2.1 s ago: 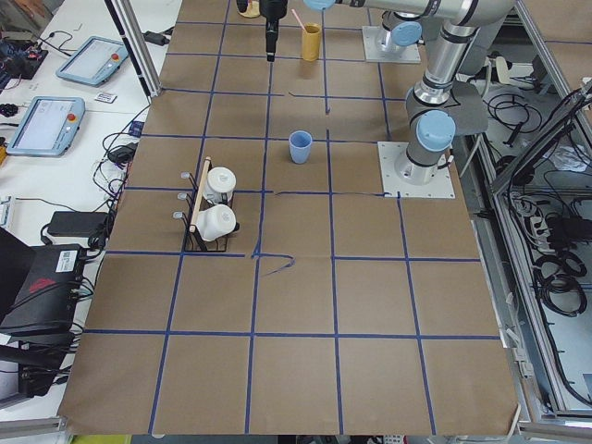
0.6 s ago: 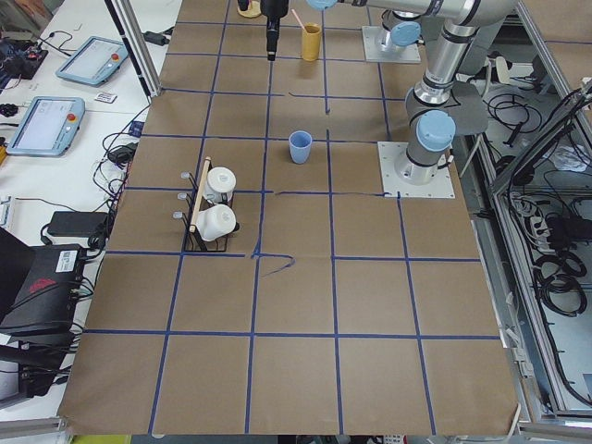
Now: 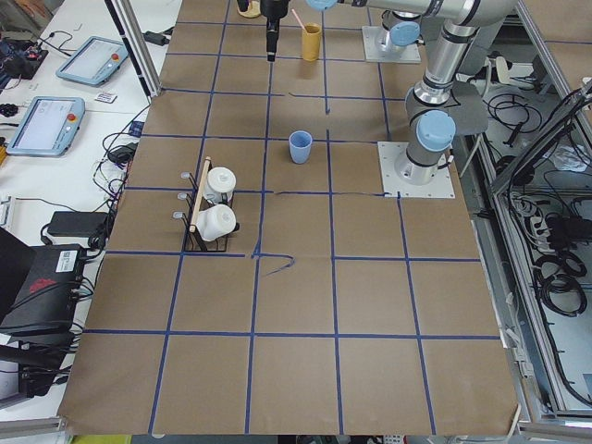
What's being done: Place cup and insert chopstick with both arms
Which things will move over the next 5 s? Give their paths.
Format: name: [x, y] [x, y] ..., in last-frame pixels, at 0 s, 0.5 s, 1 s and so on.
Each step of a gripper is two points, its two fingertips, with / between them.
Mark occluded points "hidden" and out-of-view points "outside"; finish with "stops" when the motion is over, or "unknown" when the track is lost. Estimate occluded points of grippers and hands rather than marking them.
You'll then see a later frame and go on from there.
light blue cup: [301, 147] [301, 147] [301, 147] [301, 147] [301, 147] [301, 147] [298, 146] [293, 143] [288, 141] [268, 111] [256, 87]
robot's left gripper: [272, 62]/[273, 44] [272, 61]/[273, 43] [273, 62]/[274, 44] [276, 68]/[277, 50] [291, 106]/[291, 90] [301, 144]/[300, 128] [300, 146]/[299, 130] [300, 141]/[300, 137] [288, 130]/[288, 130] [264, 99]/[263, 98] [253, 75]/[253, 75]
robot's right gripper: [289, 2]/outside [291, 6]/outside [292, 8]/outside [294, 12]/outside [297, 16]/[296, 2] [296, 17]/[296, 4] [292, 19]/[292, 6] [297, 22]/[296, 10] [299, 21]/[298, 16] [299, 19]/[298, 18] [297, 12]/[297, 11]

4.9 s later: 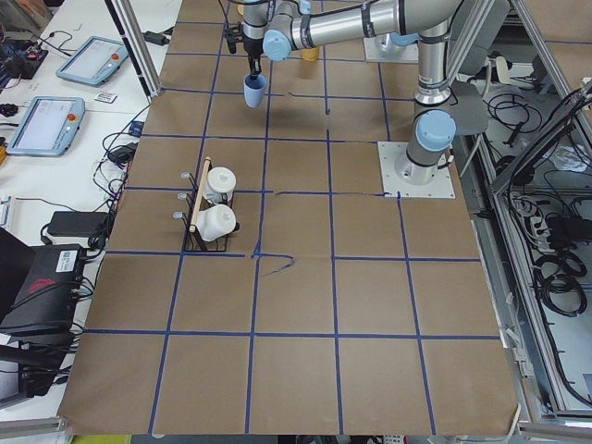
pink chopstick: hidden hidden hidden hidden hidden [249, 37] [252, 45] [257, 57] [259, 64] [253, 66] [253, 66]
robot's left gripper: [254, 81]/[254, 80] [258, 72]/[258, 71] [260, 76]/[258, 69] [254, 67]/[252, 51] [274, 63]/[274, 45] [294, 71]/[295, 54] [293, 72]/[293, 55] [288, 72]/[288, 55] [287, 71]/[288, 54] [282, 70]/[282, 52] [281, 71]/[282, 53]
robot's right gripper: [298, 16]/[298, 15] outside outside outside outside [249, 3]/[249, 2] [249, 25]/[250, 24] [253, 36]/[253, 35] [257, 45]/[257, 43] [257, 48]/[257, 46] [253, 43]/[253, 36]

